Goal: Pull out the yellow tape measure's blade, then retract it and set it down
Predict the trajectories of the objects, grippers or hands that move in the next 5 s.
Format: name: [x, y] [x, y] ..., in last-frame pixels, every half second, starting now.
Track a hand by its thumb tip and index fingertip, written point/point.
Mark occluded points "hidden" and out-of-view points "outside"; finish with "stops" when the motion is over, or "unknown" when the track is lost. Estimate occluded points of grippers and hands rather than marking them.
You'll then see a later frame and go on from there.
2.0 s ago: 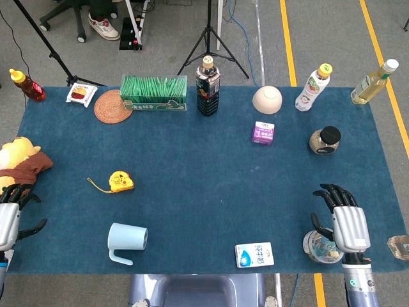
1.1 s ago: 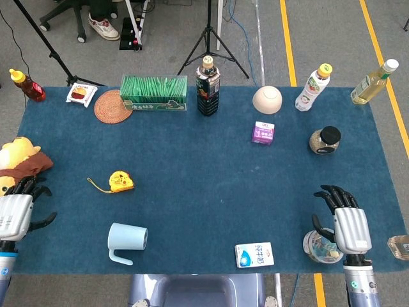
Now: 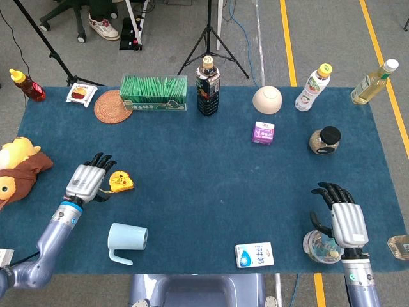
yellow tape measure: [121, 182] [121, 182] [121, 180] [122, 179] [127, 175] [144, 171] [166, 166] [190, 169] [205, 168] [216, 169] [222, 169]
left robot hand: [109, 196]/[116, 162] [119, 196]/[126, 163] [118, 193]/[124, 162] [120, 191]/[125, 166] [125, 187]/[132, 165] [141, 183]/[151, 161] [163, 178]/[174, 156] [187, 180]/[197, 158] [202, 180]/[212, 158] [213, 180]/[222, 158] [220, 182]/[228, 159]
right robot hand: [312, 212]/[311, 191] [313, 213]/[313, 193] [315, 214]/[315, 194] [317, 214]/[318, 194] [310, 213]/[310, 192] [285, 210]/[282, 188] [258, 205]/[260, 170] [246, 194]/[255, 153] [239, 188]/[251, 149] [233, 183]/[248, 145] [231, 180]/[245, 143]

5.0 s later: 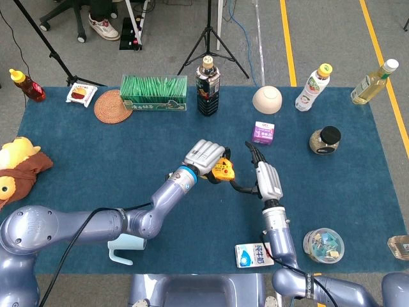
yellow tape measure: [222, 169] [224, 170] [222, 170] [215, 169] [208, 167] [202, 166] [203, 165] [204, 164] [202, 162] [188, 160] [162, 156]
left robot hand: [220, 182]/[228, 159] [222, 182]/[230, 160] [220, 183]/[226, 160] [213, 182]/[220, 159] [206, 180]/[212, 157] [200, 178]/[206, 155] [201, 177]/[207, 154] [202, 176]/[208, 153] [199, 174]/[206, 152] [186, 172]/[193, 149] [160, 168]/[167, 146]
right robot hand: [231, 180]/[245, 143] [230, 180]/[246, 141] [231, 179]/[247, 141] [236, 173]/[249, 142] [242, 170]/[251, 145] [246, 168]/[252, 149] [248, 167]/[251, 161] [250, 166]/[251, 164] [252, 165]/[253, 163] [259, 165]/[260, 163] [271, 165]/[272, 163]

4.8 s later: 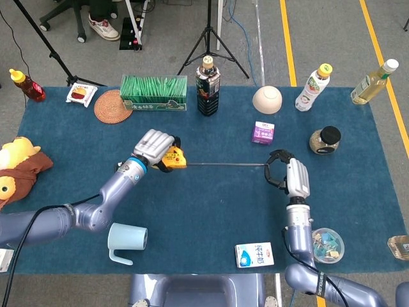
yellow tape measure: [173, 158] [145, 153] [132, 151] [132, 152] [146, 155] [166, 156] [180, 158] [176, 159] [159, 161] [143, 164] [139, 167]
left robot hand: [171, 170]/[178, 148] [143, 165]/[150, 142] [130, 164]/[137, 141] [130, 165]/[137, 142] [143, 167]/[151, 145] [164, 169]/[172, 146] [177, 170]/[185, 147] [173, 171]/[181, 148] [156, 173]/[163, 150] [139, 175]/[147, 148] [132, 174]/[139, 139]
right robot hand: [266, 165]/[267, 163] [279, 166]/[280, 164] [284, 166]/[285, 164] [285, 167]/[286, 164] [277, 166]/[278, 164] [262, 167]/[263, 165] [249, 173]/[253, 158] [246, 177]/[257, 143] [255, 175]/[268, 140] [260, 176]/[273, 141] [262, 176]/[273, 140]

